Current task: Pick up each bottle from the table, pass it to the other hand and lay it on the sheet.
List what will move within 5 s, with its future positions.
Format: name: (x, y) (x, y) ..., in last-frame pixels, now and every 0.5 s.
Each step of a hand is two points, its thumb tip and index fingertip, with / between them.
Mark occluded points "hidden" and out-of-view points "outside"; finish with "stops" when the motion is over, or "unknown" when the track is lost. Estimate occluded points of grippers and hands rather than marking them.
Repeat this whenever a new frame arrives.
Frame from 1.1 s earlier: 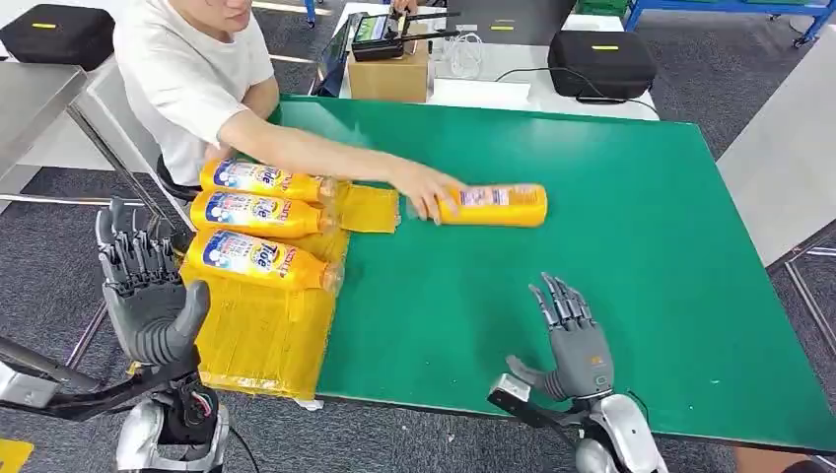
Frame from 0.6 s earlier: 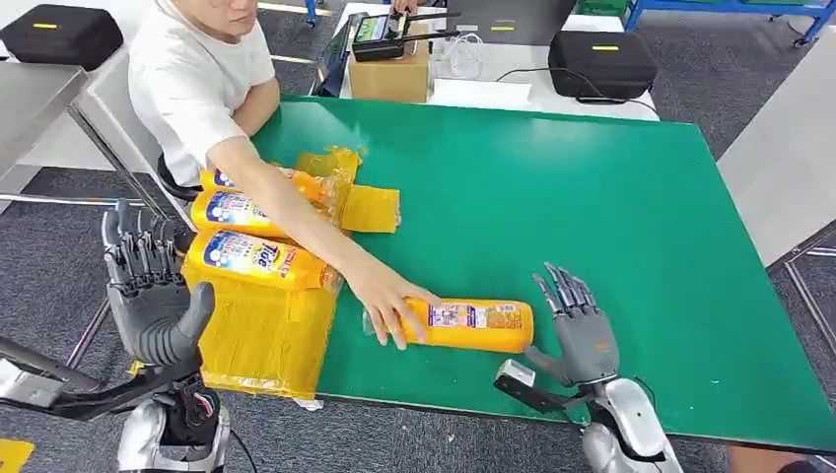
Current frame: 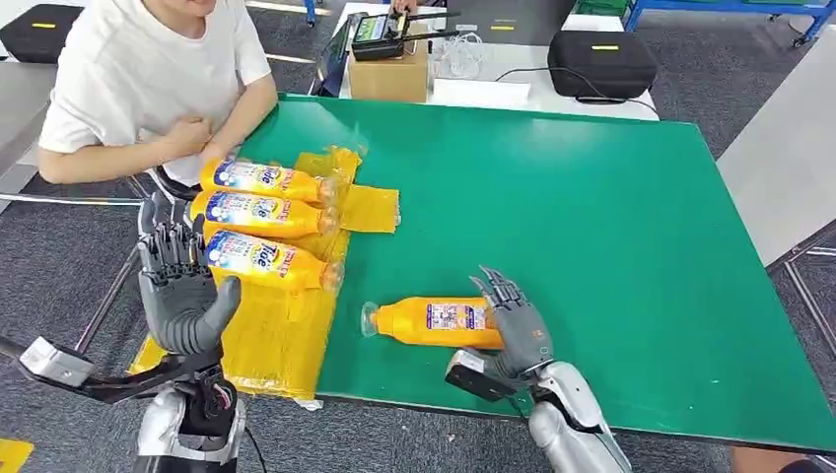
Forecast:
orange detergent bottle: (451, 321) (451, 318) (451, 317) (451, 315) (451, 312) (453, 303) (460, 293) (466, 287) (467, 276) (432, 267) (360, 277)
orange detergent bottle: (263, 260) (263, 260) (263, 261) (259, 256) (251, 242) stops
left robot hand: (232, 280)/(200, 217) (242, 277)/(210, 218) (233, 288)/(200, 230) (228, 297)/(192, 239) (226, 301)/(189, 242) (222, 299)/(186, 245) (218, 296)/(181, 244) (235, 294)/(195, 242) (286, 294)/(243, 244) (345, 328)/(310, 257) (363, 338)/(332, 261)
right robot hand: (468, 350)/(472, 277) (440, 344)/(449, 273) (443, 349)/(444, 280) (448, 349)/(445, 281) (457, 342)/(457, 274) (462, 332)/(464, 270) (469, 321)/(473, 272) (474, 318)/(480, 269) (473, 313)/(486, 259) (434, 305)/(453, 249) (375, 317)/(384, 257)
human hand on the left: (206, 122)/(209, 135) (208, 158)/(213, 172) (219, 209)/(232, 227) (222, 235)/(240, 255) (213, 223)/(231, 242) (190, 183)/(205, 204) (188, 140)/(202, 156) (233, 134)/(239, 146) (275, 77)/(293, 83) (293, 53)/(316, 61) (293, 51)/(317, 63)
human hand on the right: (202, 153)/(206, 170) (200, 154)/(205, 175) (197, 159)/(229, 158) (201, 162)/(243, 152) (217, 162)/(243, 162) (213, 142)/(229, 147) (206, 127)/(210, 140) (218, 146)/(223, 159) (221, 142)/(227, 155) stops

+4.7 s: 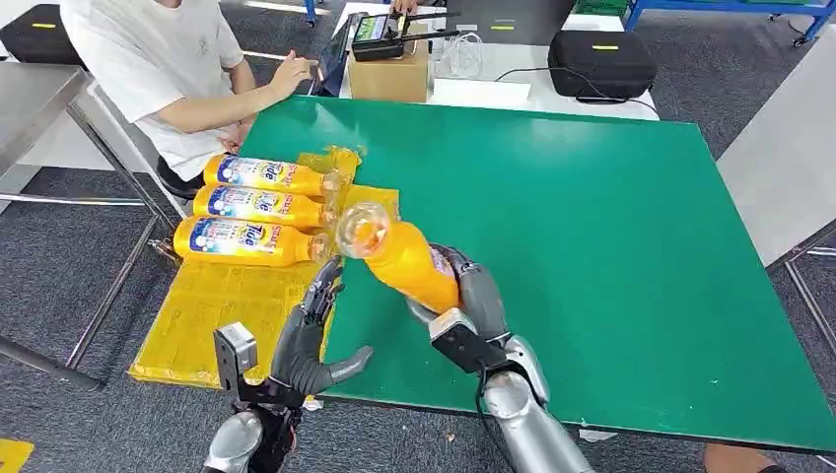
orange detergent bottle: (408, 264) (328, 286) (318, 294) (308, 302) (303, 300) (300, 290) (287, 285) (273, 281) (252, 287) (277, 302) (285, 312)
left robot hand: (370, 350)/(341, 265) (359, 329)/(327, 259) (351, 328)/(325, 257) (343, 326)/(323, 255) (339, 318)/(320, 253) (332, 301)/(306, 250) (316, 297)/(287, 247) (300, 308)/(284, 251) (282, 318)/(286, 256) (291, 329)/(320, 272) (306, 335)/(330, 263)
right robot hand: (408, 301)/(430, 246) (353, 328)/(353, 264) (343, 337)/(345, 274) (334, 345)/(337, 284) (324, 354)/(336, 283) (333, 350)/(356, 264) (367, 336)/(386, 251) (389, 337)/(401, 252) (398, 336)/(408, 251) (398, 321)/(405, 236) (395, 319)/(400, 235)

